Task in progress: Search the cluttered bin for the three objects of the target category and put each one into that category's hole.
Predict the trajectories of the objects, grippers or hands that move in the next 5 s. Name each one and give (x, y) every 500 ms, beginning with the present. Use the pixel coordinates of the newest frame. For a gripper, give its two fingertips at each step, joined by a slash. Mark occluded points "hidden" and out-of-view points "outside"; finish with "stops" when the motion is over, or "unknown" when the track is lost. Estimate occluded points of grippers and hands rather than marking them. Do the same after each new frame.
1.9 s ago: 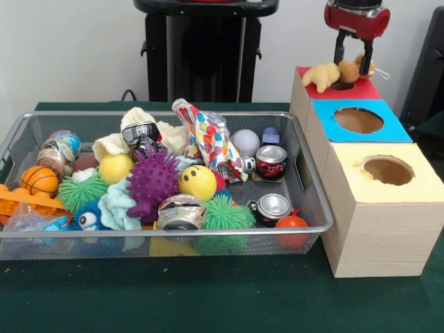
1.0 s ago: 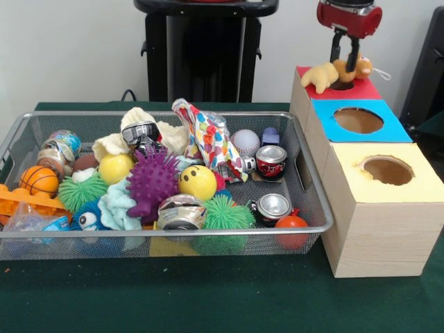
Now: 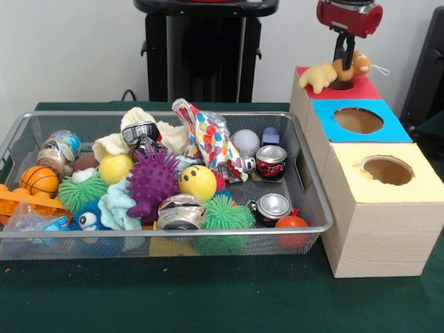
brown plush animal: (350, 67) (360, 63) (374, 57) (376, 56) (377, 53) (374, 46) (361, 42) (345, 55) (338, 74) (337, 78) (336, 84)
yellow plush animal: (318, 76) (320, 76) (332, 79) (332, 79) (332, 79) (332, 79) (332, 79) hidden hidden hidden hidden
gripper: (337, 67)/(337, 67) (350, 63)/(350, 63) (364, 56)/(364, 56) (366, 55)/(366, 55) (366, 53)/(366, 53) (363, 43)/(363, 43) (353, 39)/(353, 39) (334, 51)/(334, 51) (326, 74)/(326, 74) (326, 78)/(326, 78) (325, 88)/(325, 88)

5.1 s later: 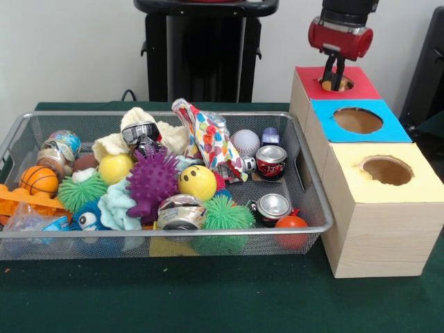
gripper: (325, 89)/(325, 89) (317, 112)/(317, 112) (331, 117)/(316, 113) (329, 114)/(315, 110) (343, 80)/(326, 74) (339, 57)/(319, 49) (334, 48)/(315, 41) (292, 52)/(274, 43) (231, 61)/(215, 53) (226, 78)/(208, 70) (234, 85)/(215, 79)

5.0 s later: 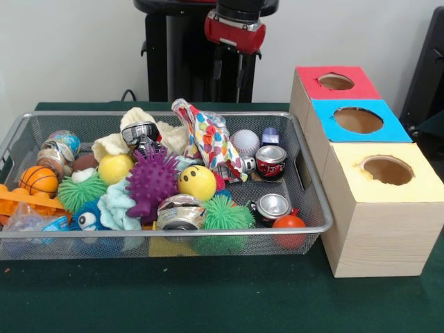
gripper: (234, 85)/(216, 79) (228, 90)/(209, 85) (223, 91)/(205, 86) (210, 91)/(192, 86) (193, 90)/(175, 85) (178, 88)/(159, 83) (165, 83)/(146, 78) (146, 88)/(128, 83) (151, 88)/(135, 83) (161, 86)/(145, 83) (149, 77)/(133, 73)

